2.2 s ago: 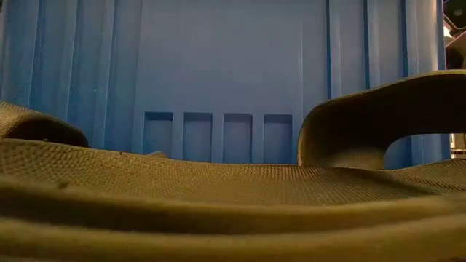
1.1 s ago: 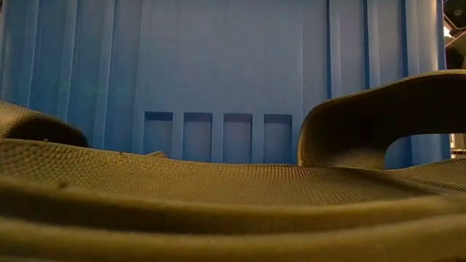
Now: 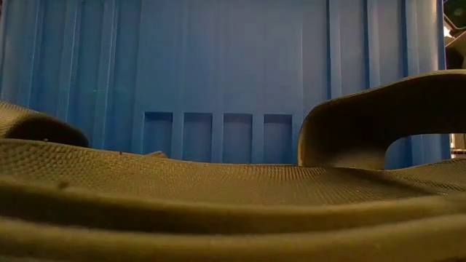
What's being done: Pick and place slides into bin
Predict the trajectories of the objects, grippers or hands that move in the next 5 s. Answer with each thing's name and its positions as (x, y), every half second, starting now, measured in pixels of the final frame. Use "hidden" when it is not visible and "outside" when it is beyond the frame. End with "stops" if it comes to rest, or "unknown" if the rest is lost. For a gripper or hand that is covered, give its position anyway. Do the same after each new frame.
blue plastic bin: (221, 84) (215, 83) (210, 83) (205, 83) stops

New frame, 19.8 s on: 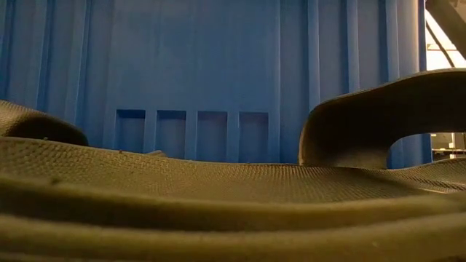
blue plastic bin: (197, 82) (197, 82) (197, 82) (197, 82) (197, 82) (197, 82) (197, 82) (197, 82) (196, 82) (190, 82) (175, 82)

